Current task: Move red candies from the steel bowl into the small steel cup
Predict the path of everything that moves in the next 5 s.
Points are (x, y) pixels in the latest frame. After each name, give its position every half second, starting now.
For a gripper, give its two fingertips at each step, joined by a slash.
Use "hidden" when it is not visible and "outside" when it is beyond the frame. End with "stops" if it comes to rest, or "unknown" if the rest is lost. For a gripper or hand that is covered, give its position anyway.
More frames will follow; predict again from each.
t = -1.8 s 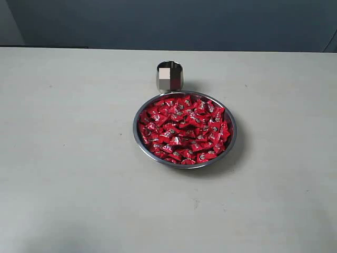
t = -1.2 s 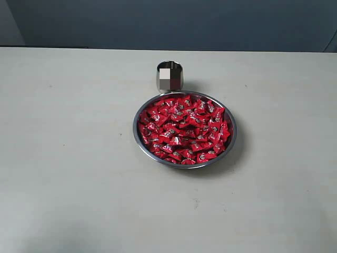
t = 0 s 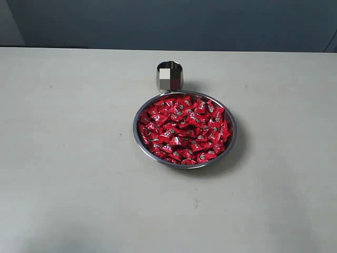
red wrapped candy: (201, 107) (201, 107) (201, 107) (201, 107) (200, 109) (200, 109) (200, 109) (199, 108) hidden (194, 99) (185, 63)
robot's right gripper: outside outside (249, 94)/(263, 92) (212, 105)/(228, 100) (194, 106)/(208, 100) (190, 107)/(203, 103) (193, 105)/(201, 102) (189, 102)/(197, 100) (189, 110)/(200, 106) (192, 101)/(197, 99) (188, 71)/(195, 69)

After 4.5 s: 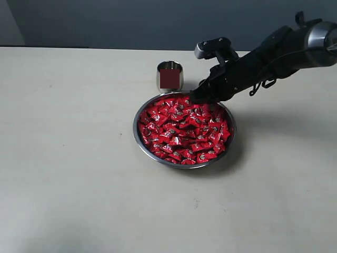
red wrapped candy: (194, 99) (185, 63) (179, 53) (175, 60) (171, 67) hidden hidden hidden hidden (169, 70) hidden
red wrapped candy: (160, 119) (160, 119) (160, 119) (160, 119) (160, 119) (160, 119) (160, 119) (160, 119) (157, 108) (164, 75) hidden
robot's right gripper: (192, 101)/(197, 99) (188, 71)/(195, 69) (167, 59)/(173, 57) (167, 65)/(173, 63) (165, 66)/(177, 62) (160, 51)/(172, 47) (154, 104)/(164, 96) (151, 121)/(162, 110) (156, 113)/(156, 113) (157, 68)/(157, 68) (174, 59)/(174, 59)

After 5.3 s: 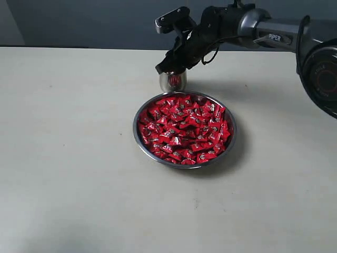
red wrapped candy: (153, 127) (153, 127) (153, 127) (153, 127) hidden hidden hidden hidden (167, 66) hidden hidden
robot's right gripper: (166, 70)/(177, 63) (163, 61)/(176, 55) (160, 95)/(172, 89) (137, 131)/(151, 118) (147, 134)/(152, 129) (149, 110)/(153, 105) (170, 53)/(177, 50) (166, 62)/(173, 60) (163, 60)/(178, 54) (150, 91)/(164, 83) (147, 117)/(161, 108)

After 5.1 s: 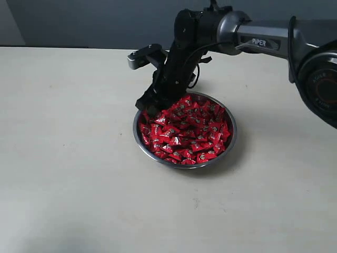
red wrapped candy: (148, 116) (148, 116) hidden (149, 107) (156, 81) (165, 61) (170, 57) (171, 67) (171, 68) (171, 68) hidden
robot's right gripper: (146, 118)/(160, 110) (141, 121)/(155, 113) (147, 119)/(147, 119) (145, 104)/(145, 104) (152, 83)/(152, 83) (168, 49)/(168, 49) (168, 57)/(168, 57) (167, 62)/(179, 59) (171, 75)/(184, 70) (157, 127)/(168, 118) (158, 140)/(168, 132)

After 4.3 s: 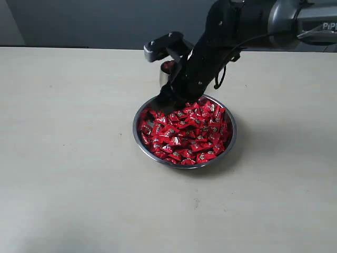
red wrapped candy: (170, 129) hidden hidden (159, 93) (168, 56) (169, 61) (170, 66) (172, 69) hidden (173, 70) (173, 70)
red wrapped candy: (176, 141) (175, 142) (174, 142) (174, 142) (174, 142) (174, 142) (174, 142) (174, 142) hidden (173, 57) (172, 63)
robot's right gripper: (159, 114)/(171, 106) (157, 138)/(168, 129) (162, 132)/(162, 132) (159, 85)/(159, 85) (171, 51)/(171, 51) (164, 69)/(178, 63) (164, 75)/(169, 72) (163, 148)/(176, 135) (169, 140)/(170, 140) (169, 61)/(170, 60) (169, 60)/(169, 60)

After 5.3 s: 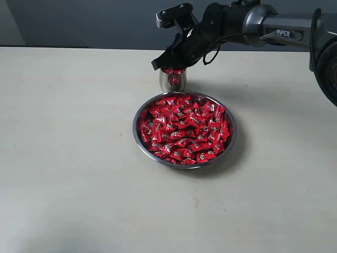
red wrapped candy: (173, 117) (173, 117) (173, 117) hidden hidden hidden hidden hidden (172, 66) stops
robot's right gripper: (164, 68)/(174, 64) (166, 60)/(175, 56) (158, 107)/(166, 102) (159, 122)/(171, 112) (168, 118)/(168, 117) (165, 91)/(165, 90) (170, 52)/(170, 52) (168, 62)/(172, 60) (167, 62)/(180, 57) (171, 90)/(184, 83) (187, 129)/(198, 121)

